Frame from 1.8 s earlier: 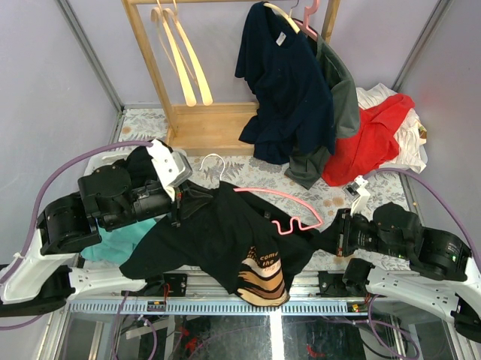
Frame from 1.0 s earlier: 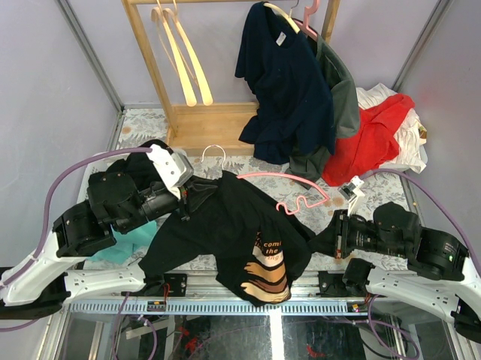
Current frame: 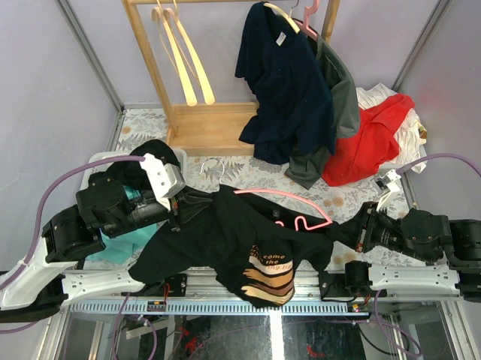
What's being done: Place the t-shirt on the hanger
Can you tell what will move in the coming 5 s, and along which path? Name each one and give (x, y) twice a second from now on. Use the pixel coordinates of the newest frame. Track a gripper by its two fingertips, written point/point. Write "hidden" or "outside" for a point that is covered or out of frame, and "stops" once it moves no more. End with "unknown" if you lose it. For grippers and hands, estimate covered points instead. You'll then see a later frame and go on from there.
black printed t-shirt: (233, 241) (236, 240) (241, 239) (254, 237) (268, 234) (280, 232) (280, 226) (279, 224) (278, 224) (278, 222) (281, 220)
pink hanger with metal hook: (233, 202) (235, 201) (238, 200) (248, 197) (257, 194) (265, 194) (268, 185) (272, 182) (270, 182) (271, 179) (274, 176)
robot's left gripper: (214, 195)/(215, 196) (218, 198)/(218, 199) (217, 191)/(217, 192) (219, 189)/(220, 190) (236, 188)/(237, 189) (241, 183)/(242, 183) (241, 171)/(242, 172) (244, 166)/(245, 167) (241, 168)/(241, 168) (240, 163)/(241, 164) (245, 158)/(246, 159)
robot's right gripper: (324, 231)/(324, 231) (332, 222)/(332, 222) (327, 225)/(327, 225) (331, 227)/(331, 227) (350, 203)/(350, 203) (358, 197)/(358, 197) (355, 198)/(355, 198) (357, 196)/(357, 196) stops

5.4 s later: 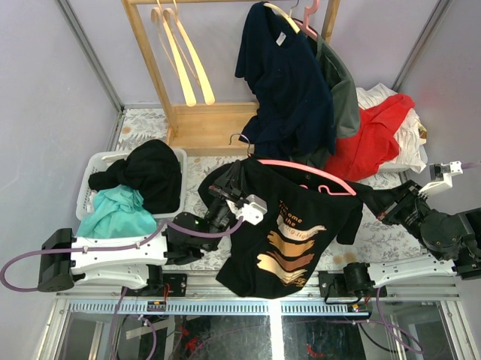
black printed t-shirt: (281, 220) (284, 220) (283, 218) (270, 215) (259, 223) (256, 238) (254, 239) stops
pink hanger with metal hook: (271, 178) (271, 178) (268, 174) (260, 174) (251, 189) (248, 203) hidden hidden (242, 218) stops
robot's left gripper: (239, 162)/(240, 162) (240, 162)/(241, 162) (238, 160)/(238, 160) (236, 155)/(236, 155) (235, 165)/(235, 165) (228, 169)/(228, 169) (218, 178)/(218, 178) (206, 212)/(209, 212) (196, 233)/(206, 231) (202, 234)/(207, 232) (201, 236)/(204, 235)
robot's right gripper: (355, 191)/(355, 191) (354, 188)/(354, 188) (351, 178)/(351, 178) (335, 187)/(335, 187) (286, 193)/(286, 193) (266, 182)/(266, 182) (268, 201)/(268, 201) (271, 217)/(271, 217) stops

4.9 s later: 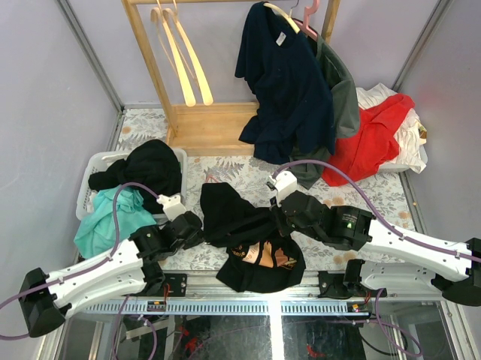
black printed t-shirt: (252, 240) (252, 240) (252, 240) (252, 240) (252, 240) (255, 239) (261, 231) (261, 224) (259, 230) (258, 235) (258, 236)
pink hanger with metal hook: (242, 218) (242, 218) (242, 218) (242, 218) (242, 218) (243, 215) (246, 196) (244, 180) (240, 191) (233, 205) (232, 210)
robot's left gripper: (200, 236)/(205, 234) (198, 232)/(202, 230) (199, 234)/(200, 233) (200, 239)/(202, 238) (203, 240)/(205, 239) (213, 229)/(213, 229) (232, 195)/(232, 195) (234, 167)/(234, 167) (229, 182)/(229, 182) (214, 203)/(214, 203) (215, 201)/(215, 201)
robot's right gripper: (270, 216)/(270, 216) (270, 216)/(270, 216) (268, 216)/(268, 216) (268, 216)/(268, 216) (269, 216)/(269, 216) (267, 214)/(267, 214) (256, 204)/(256, 204) (249, 205)/(249, 205) (255, 211)/(255, 211) (249, 219)/(260, 214) (232, 214)/(244, 207)

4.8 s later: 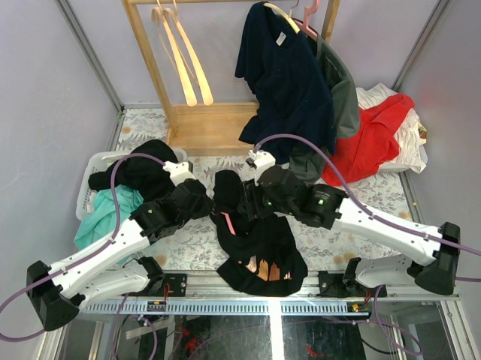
black printed t-shirt: (258, 236) (257, 236) (257, 237) (257, 237) (257, 237) (258, 236) (258, 239) (266, 237) (276, 237) (281, 239) (284, 240)
pink hanger with metal hook: (232, 210) (232, 209) (232, 208) (232, 207) (232, 206) (232, 203) (234, 205) (255, 204) (270, 208) (277, 210) (282, 211)
robot's left gripper: (214, 202)/(214, 202) (216, 198)/(216, 198) (215, 198)/(215, 198) (215, 198)/(215, 198) (216, 198)/(216, 198) (216, 197)/(216, 197) (213, 179)/(220, 177) (194, 173)/(203, 172) (213, 189)/(228, 192) (226, 186)/(238, 190) (231, 181)/(231, 181)
robot's right gripper: (238, 209)/(251, 202) (228, 225)/(239, 219) (227, 228)/(238, 222) (229, 223)/(236, 219) (226, 222)/(235, 218) (231, 219)/(231, 219) (236, 222)/(236, 221) (264, 215)/(265, 215) (282, 222)/(282, 222) (288, 225)/(288, 225) (294, 227)/(295, 227)

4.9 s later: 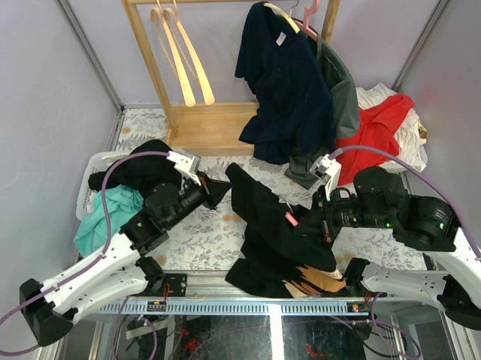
black printed t-shirt: (284, 240) (287, 242) (290, 243) (290, 244) (290, 244) (287, 234) (279, 219) (268, 205) (270, 211) (274, 223) (272, 228)
pink hanger with metal hook: (281, 211) (286, 211) (290, 212) (291, 212) (290, 211) (291, 202) (292, 192) (292, 181) (290, 181) (281, 189) (268, 188)
robot's left gripper: (232, 183)/(232, 183) (229, 181)/(234, 183) (244, 194)/(247, 199) (249, 197)/(251, 202) (250, 195)/(251, 197) (241, 177)/(241, 177) (207, 146)/(207, 146) (169, 122)/(169, 122) (169, 126)/(171, 125) (177, 126)/(183, 125) (218, 145)/(223, 149)
robot's right gripper: (293, 227)/(294, 227) (298, 226)/(298, 226) (304, 228)/(304, 228) (303, 228)/(303, 228) (301, 228)/(301, 227) (302, 222)/(302, 221) (299, 211)/(299, 210) (308, 203)/(308, 203) (305, 208)/(305, 208) (293, 213)/(294, 213) (280, 210)/(280, 210)

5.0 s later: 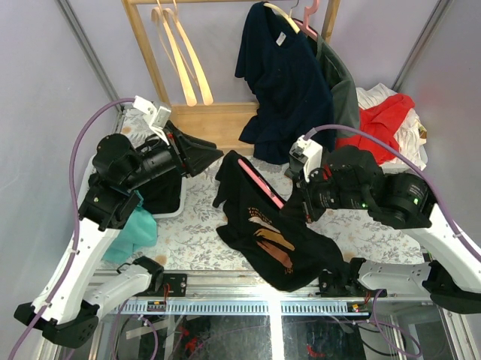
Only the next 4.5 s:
black printed t-shirt: (272, 228) (271, 231) (271, 225) (269, 212) (267, 208) (266, 188) (265, 159) (265, 131) (263, 131) (259, 141)
pink hanger with metal hook: (268, 188) (259, 194) (261, 178) (255, 158) (251, 153) (252, 131) (254, 100) (256, 70) (251, 74) (246, 91)
robot's left gripper: (218, 145)/(223, 149) (233, 150)/(237, 159) (227, 152)/(234, 157) (237, 162)/(240, 155) (253, 159)/(254, 152) (258, 151)/(258, 151) (261, 130)/(261, 130) (267, 65)/(267, 65) (255, 67)/(255, 67) (258, 83)/(258, 83)
robot's right gripper: (280, 210)/(280, 209) (266, 212)/(266, 212) (269, 197)/(270, 197) (265, 181)/(265, 181) (260, 178)/(260, 178) (259, 178)/(259, 178) (256, 164)/(267, 158) (289, 143)/(302, 136) (301, 145)/(309, 139) (268, 155)/(279, 145)

